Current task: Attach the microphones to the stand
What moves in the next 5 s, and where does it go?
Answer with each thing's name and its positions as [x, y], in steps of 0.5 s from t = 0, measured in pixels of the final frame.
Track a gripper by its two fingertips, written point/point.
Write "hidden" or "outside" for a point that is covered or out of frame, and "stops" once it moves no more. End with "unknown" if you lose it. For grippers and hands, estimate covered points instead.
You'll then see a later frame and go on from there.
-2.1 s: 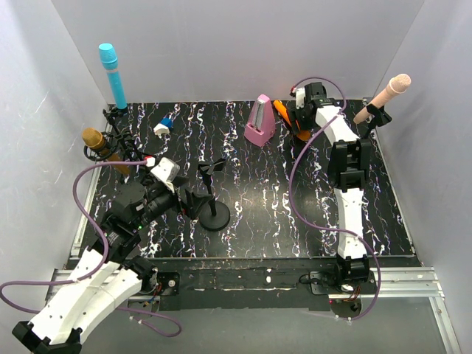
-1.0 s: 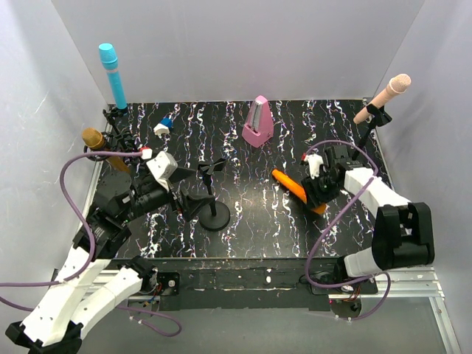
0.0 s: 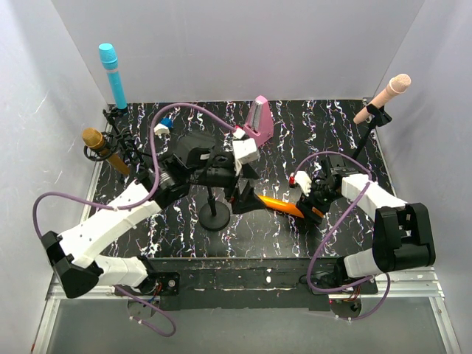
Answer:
orange microphone: [291, 209] [293, 209] [293, 208] [294, 203] [299, 191] [301, 178] [301, 171] [302, 173] [303, 188] [297, 210] [291, 219]
robot's left gripper: [259, 178]/[266, 206] [278, 196]/[278, 228] [284, 210]/[281, 238] [286, 204]/[287, 230] [288, 198]/[290, 223] [281, 187]/[288, 212] [277, 197]/[286, 224] [274, 201]/[283, 227] [273, 207]/[285, 231] [270, 215]/[287, 232] [273, 214]/[291, 228]
robot's right gripper: [305, 223]/[311, 206] [304, 211]/[312, 193] [312, 185]/[327, 175] [316, 186]/[330, 180] [318, 185]/[331, 181] [314, 191]/[325, 179] [310, 170]/[314, 158] [308, 178]/[310, 172] [311, 196]/[313, 188] [310, 216]/[309, 206] [305, 223]/[302, 212]

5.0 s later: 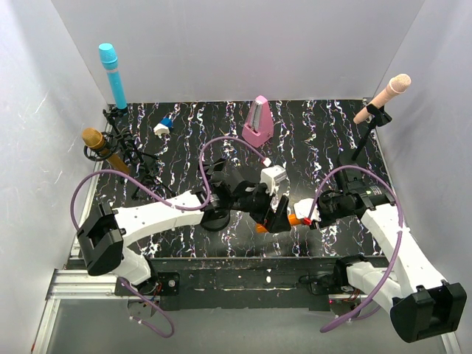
orange microphone: [291, 220] [288, 219] [288, 221] [294, 194] [302, 160] [309, 161] [309, 159] [303, 163] [289, 167] [280, 166] [276, 163]
robot's left gripper: [273, 213]/[291, 228] [277, 228]/[288, 237] [280, 229]/[285, 233] [282, 206]/[288, 211] [293, 174]/[301, 178] [301, 174]/[308, 179] [294, 172]/[313, 186] [276, 167]/[296, 192] [200, 160]/[224, 188] [188, 169]/[209, 197] [194, 154]/[217, 178]
robot's right gripper: [305, 223]/[302, 212] [301, 222]/[299, 211] [302, 224]/[299, 213] [300, 202]/[309, 176] [306, 158]/[317, 162] [310, 144]/[318, 154] [307, 142]/[313, 148] [297, 151]/[300, 147] [279, 166]/[278, 155] [270, 169]/[269, 158] [266, 165]/[263, 154]

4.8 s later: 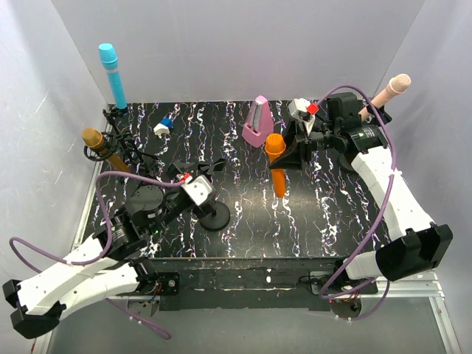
orange microphone: [277, 164] [274, 163] [261, 156] [241, 147] [237, 155] [236, 154] [226, 158] [224, 158] [224, 161] [238, 167] [248, 175]
black round-base microphone stand: [213, 201] [213, 201] [213, 201] [213, 201] [213, 201] [214, 201] [219, 208] [222, 213] [224, 216] [233, 219] [249, 223]
robot's left gripper: [195, 163]/[217, 190] [197, 153]/[217, 175] [202, 158]/[220, 180] [199, 158]/[216, 177] [208, 163]/[216, 173] [210, 165]/[215, 172] [210, 167]/[216, 172] [209, 168]/[215, 172] [208, 165]/[218, 171] [200, 158]/[219, 170] [201, 181]/[216, 201]
robot's right gripper: [268, 166]/[266, 154] [265, 165]/[262, 153] [252, 159]/[248, 148] [232, 143]/[232, 135] [228, 147]/[229, 140] [227, 146]/[230, 139] [216, 151]/[219, 144] [211, 152]/[214, 145] [210, 153]/[214, 147] [218, 161]/[222, 148] [238, 170]/[237, 151]

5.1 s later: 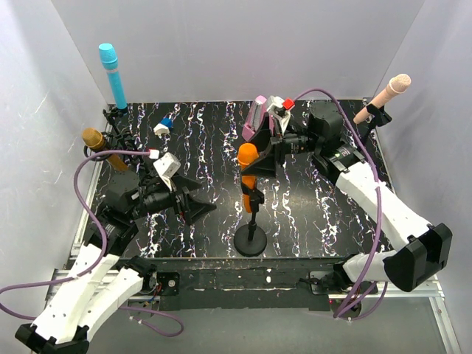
orange microphone: [249, 176] [246, 178] [246, 178] [246, 178] [246, 178] [253, 173] [223, 147] [198, 104] [183, 86] [179, 90] [179, 91]
black round-base microphone stand: [251, 223] [250, 224] [250, 224] [250, 224] [250, 224] [250, 220] [223, 198] [201, 157] [193, 137] stops
robot's left gripper: [202, 185]/[216, 204] [213, 195]/[225, 215] [240, 229]/[251, 257] [242, 222]/[261, 241] [243, 220]/[259, 229] [250, 210]/[254, 212] [229, 192]/[231, 193] [197, 143]/[199, 144] [192, 125]/[195, 125] [184, 133]/[204, 136] [181, 149]/[204, 155]
robot's right gripper: [241, 171]/[239, 152] [262, 191]/[254, 167] [278, 227]/[275, 204] [281, 222]/[281, 201] [282, 220]/[282, 199] [283, 218]/[284, 198] [284, 218]/[285, 197] [284, 217]/[284, 198] [284, 216]/[285, 196] [287, 214]/[288, 195] [296, 203]/[303, 184]

